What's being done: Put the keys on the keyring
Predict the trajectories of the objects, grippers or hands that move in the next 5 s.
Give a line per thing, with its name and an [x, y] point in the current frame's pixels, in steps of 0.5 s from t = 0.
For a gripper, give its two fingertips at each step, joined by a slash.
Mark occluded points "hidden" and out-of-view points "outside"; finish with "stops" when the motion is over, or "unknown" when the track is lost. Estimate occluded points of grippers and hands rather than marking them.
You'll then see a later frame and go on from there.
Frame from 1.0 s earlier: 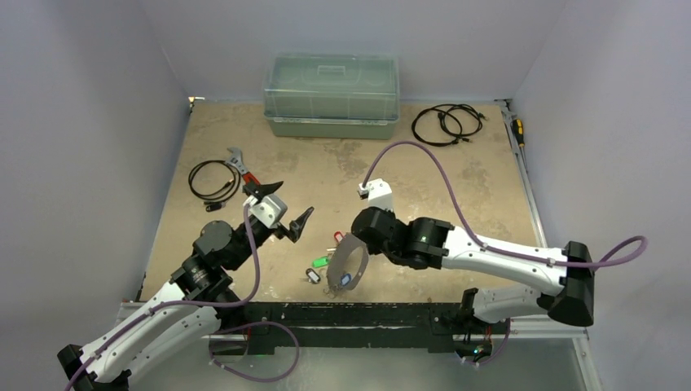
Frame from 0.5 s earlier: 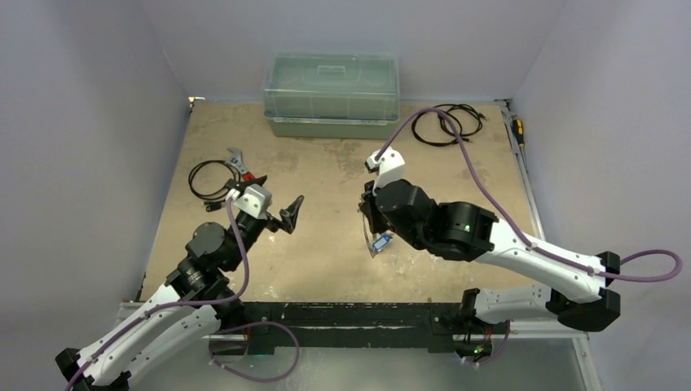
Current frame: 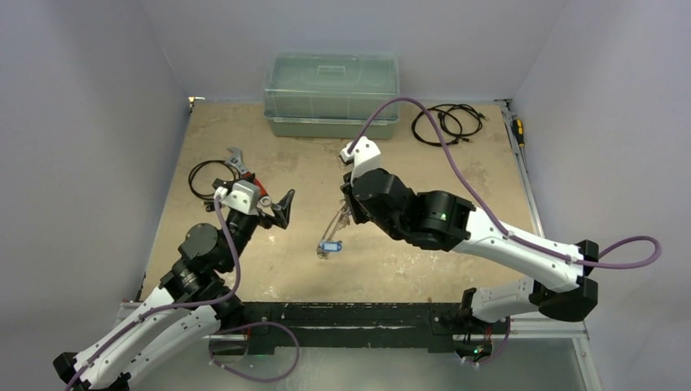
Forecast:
large metal keyring with tagged keys: [335, 230] [313, 205] [284, 188] [285, 187] [322, 204] [339, 206] [347, 208] stops
robot's left gripper: [256, 173]/[293, 189] [247, 172]/[285, 185] [231, 173]/[271, 181] [220, 174]/[260, 179] [225, 174]/[264, 180] [227, 174]/[266, 181] [228, 174]/[266, 181] [228, 174]/[267, 181] [231, 173]/[272, 179] [236, 177]/[274, 182] [230, 177]/[269, 181]
robot's right gripper: [349, 193]/[349, 193] [321, 177]/[322, 177] [259, 142]/[259, 141] [327, 194]/[327, 194] [350, 196]/[350, 196] [381, 215]/[381, 215] [384, 215]/[401, 213] [393, 178]/[426, 177] [424, 179]/[455, 178] [423, 184]/[452, 183] [423, 185]/[452, 183]

